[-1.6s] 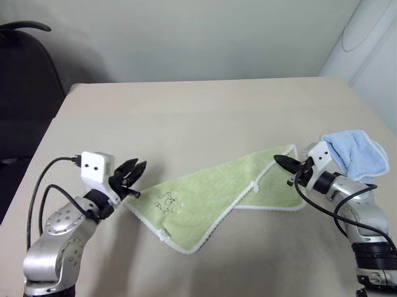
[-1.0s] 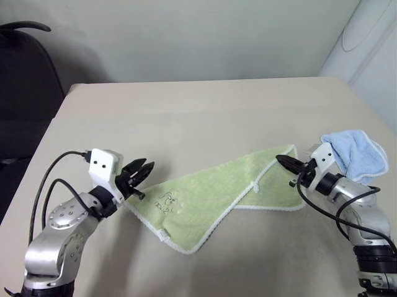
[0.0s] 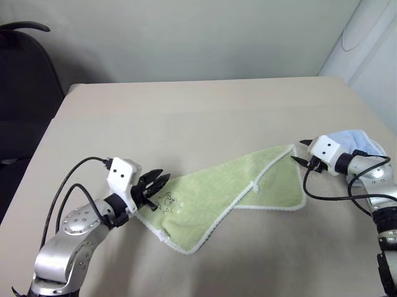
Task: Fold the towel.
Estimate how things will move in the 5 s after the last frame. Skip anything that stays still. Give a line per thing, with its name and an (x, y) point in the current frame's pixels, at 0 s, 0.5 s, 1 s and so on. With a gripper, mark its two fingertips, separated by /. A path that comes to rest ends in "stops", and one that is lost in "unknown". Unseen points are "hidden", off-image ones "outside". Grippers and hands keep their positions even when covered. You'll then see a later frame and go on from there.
green towel with white trim: (217, 193) (217, 193) (217, 193) (217, 193) (218, 193) (218, 193) (218, 193) (223, 161) (229, 112) (234, 118) (236, 163)
left gripper: (163, 170)/(171, 174) (165, 172)/(172, 176) (167, 174)/(174, 179) (172, 187)/(176, 199) (184, 216)/(181, 245) (194, 234)/(188, 267) (190, 238)/(189, 248) (176, 177)/(177, 182) (154, 83)/(157, 86) (152, 104)/(155, 107) (161, 180)/(163, 183)
right gripper: (291, 156)/(300, 142) (289, 155)/(294, 145) (287, 155)/(288, 149) (288, 157)/(288, 153) (292, 161)/(293, 158) (295, 163)/(295, 160) (296, 162)/(296, 159) (308, 134)/(309, 130) (329, 88)/(330, 84) (332, 112)/(333, 108) (320, 163)/(322, 159)

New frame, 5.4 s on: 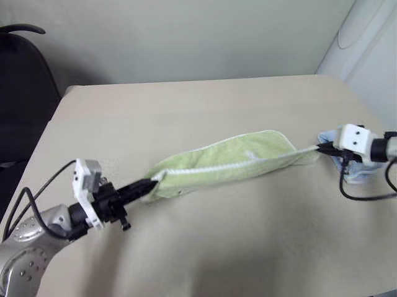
green towel with white trim: (231, 163) (217, 111) (221, 125) (237, 170) (220, 165) (217, 165) (216, 162) (214, 161) (214, 161) (208, 160) (213, 159)
left gripper: (156, 180)/(158, 183) (127, 85)/(130, 87) (136, 119)/(138, 121) (156, 208)/(158, 210) (140, 170)/(142, 171) (141, 172)/(147, 174) (128, 169)/(150, 176) (143, 150)/(166, 163) (163, 154)/(184, 172) (166, 161)/(187, 180) (164, 163)/(185, 181)
right gripper: (316, 149)/(317, 145) (318, 85)/(319, 80) (335, 106)/(336, 102) (336, 163)/(337, 160) (293, 130)/(294, 127) (285, 132)/(287, 123) (298, 130)/(306, 105) (305, 130)/(305, 127) (298, 155)/(290, 142) (279, 150)/(269, 131) (279, 142)/(277, 138)

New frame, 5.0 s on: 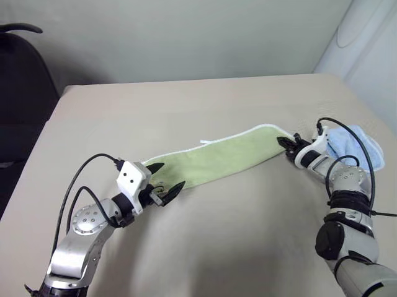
green towel with white trim: (213, 159) (243, 155) (221, 162) (222, 163) (221, 163) (223, 164) (228, 164) (223, 163) (194, 158) (222, 153) (233, 157)
left gripper: (164, 163)/(185, 181) (167, 158)/(188, 176) (170, 160)/(191, 177) (160, 160)/(183, 172) (155, 165)/(177, 167) (179, 191)/(181, 192) (192, 169)/(189, 178) (180, 174)/(182, 177) (146, 160)/(147, 164) (216, 144)/(216, 147) (256, 166)/(255, 169)
right gripper: (279, 142)/(277, 138) (310, 126)/(308, 122) (242, 170)/(243, 166) (251, 165)/(258, 150) (249, 159)/(250, 157) (248, 137)/(249, 135) (251, 134)/(252, 132) (253, 135)/(254, 133) (259, 135)/(259, 133) (262, 131)/(263, 129) (277, 134)/(277, 132)

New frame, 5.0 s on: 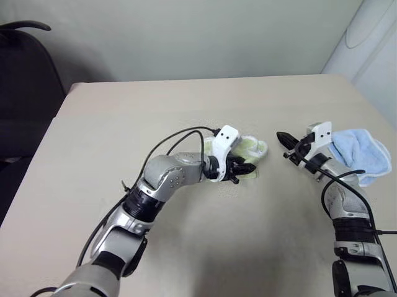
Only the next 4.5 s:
green towel with white trim: (233, 157) (233, 160) (233, 161) (233, 162) (234, 161) (237, 159) (240, 157) (203, 146) (92, 143) (91, 155)
left gripper: (256, 166)/(255, 169) (230, 142)/(243, 148) (218, 145)/(219, 148) (212, 156)/(212, 159) (200, 153)/(200, 155) (210, 155)/(210, 157) (220, 157)/(219, 160) (188, 144)/(187, 148) (87, 144)/(88, 148) (96, 159)/(97, 164)
right gripper: (277, 134)/(277, 132) (265, 134)/(266, 132) (244, 146)/(245, 144) (250, 152)/(250, 150) (266, 135)/(267, 132) (266, 132)/(267, 130) (267, 129)/(268, 127) (268, 126)/(268, 123) (268, 124)/(269, 122) (264, 124)/(265, 121)

